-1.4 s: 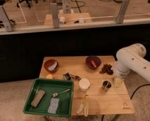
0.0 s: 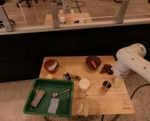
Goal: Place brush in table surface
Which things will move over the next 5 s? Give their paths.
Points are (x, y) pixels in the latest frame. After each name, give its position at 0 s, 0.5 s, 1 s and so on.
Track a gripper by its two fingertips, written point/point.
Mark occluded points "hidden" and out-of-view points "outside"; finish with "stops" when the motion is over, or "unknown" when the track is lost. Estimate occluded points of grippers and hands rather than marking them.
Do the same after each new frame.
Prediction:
robot's right gripper: (115, 88)/(111, 71) (115, 88)/(111, 71) (115, 88)/(111, 71) (109, 87)/(105, 71) (91, 82)/(87, 67) (83, 77)/(79, 62) (83, 77)/(79, 62) (81, 80)/(77, 66) (78, 83)/(74, 69) (77, 82)/(74, 69) (81, 78)/(79, 64)

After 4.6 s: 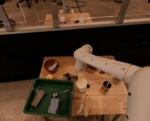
black-handled dish brush: (76, 80) (76, 80) (76, 80) (76, 80) (76, 81) (77, 81) (80, 77) (83, 70) (85, 66) (83, 68) (81, 73)
robot's right gripper: (79, 82)/(76, 69) (81, 77)/(78, 64) (78, 78)/(75, 66) (76, 84)/(73, 71) (73, 84)/(71, 76) (72, 80)/(72, 79) (77, 75)/(76, 74) (79, 68)/(79, 67) (80, 63)/(80, 62) (79, 65)/(79, 65) (78, 74)/(77, 70)

